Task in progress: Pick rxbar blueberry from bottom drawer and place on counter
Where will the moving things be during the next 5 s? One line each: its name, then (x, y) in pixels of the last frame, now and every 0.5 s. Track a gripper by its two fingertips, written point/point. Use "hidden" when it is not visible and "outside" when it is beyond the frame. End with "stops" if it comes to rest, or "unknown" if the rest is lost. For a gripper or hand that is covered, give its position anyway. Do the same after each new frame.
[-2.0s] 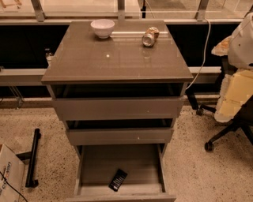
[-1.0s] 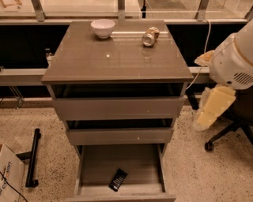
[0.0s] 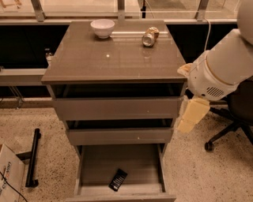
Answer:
robot gripper: (180, 130)/(178, 71) (159, 146)/(157, 91) (146, 157)/(145, 106) (142, 161)/(143, 115) (140, 164)/(143, 118) (138, 166)/(143, 123) (136, 168)/(145, 128) (137, 168)/(147, 132) (138, 168)/(148, 134) (134, 170)/(146, 139) (130, 172)/(144, 143)

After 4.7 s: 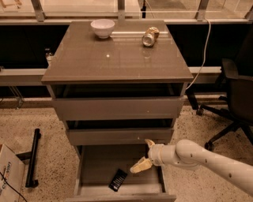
robot gripper: (132, 170)/(145, 140) (129, 173)/(143, 145) (127, 174)/(142, 148) (125, 175)/(141, 151) (122, 177)/(138, 153) (118, 179)/(134, 155) (115, 182)/(130, 157) (112, 185)/(127, 160) (111, 186)/(124, 164) (111, 184)/(122, 167) (112, 181)/(121, 168)

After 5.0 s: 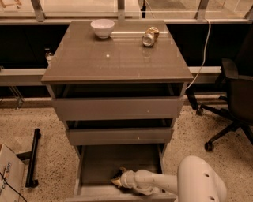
dark blue rxbar: (119, 178) (117, 182) (122, 173) (129, 162) (134, 161) (138, 158) (140, 153) (142, 146) (144, 129) (146, 110) (148, 88)
robot gripper: (112, 181)/(121, 168) (114, 177)/(118, 171) (120, 168)/(121, 165) (127, 159)/(128, 157) (134, 157)/(134, 155) (138, 155)/(139, 152) (139, 148)/(140, 146) (141, 140)/(142, 137) (143, 122)/(144, 120) (145, 102)/(146, 99) (147, 77)/(148, 74)

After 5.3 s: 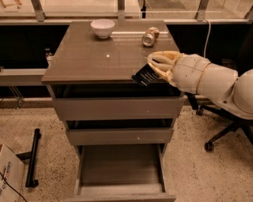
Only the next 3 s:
dark blue rxbar: (149, 73) (143, 69) (134, 62) (127, 57) (122, 59) (119, 61) (118, 61)
robot gripper: (148, 60)/(149, 57) (143, 57)/(143, 54) (133, 49)/(134, 46) (125, 45)/(126, 42) (122, 49)/(123, 46) (120, 52)/(122, 49) (117, 54)/(121, 48)

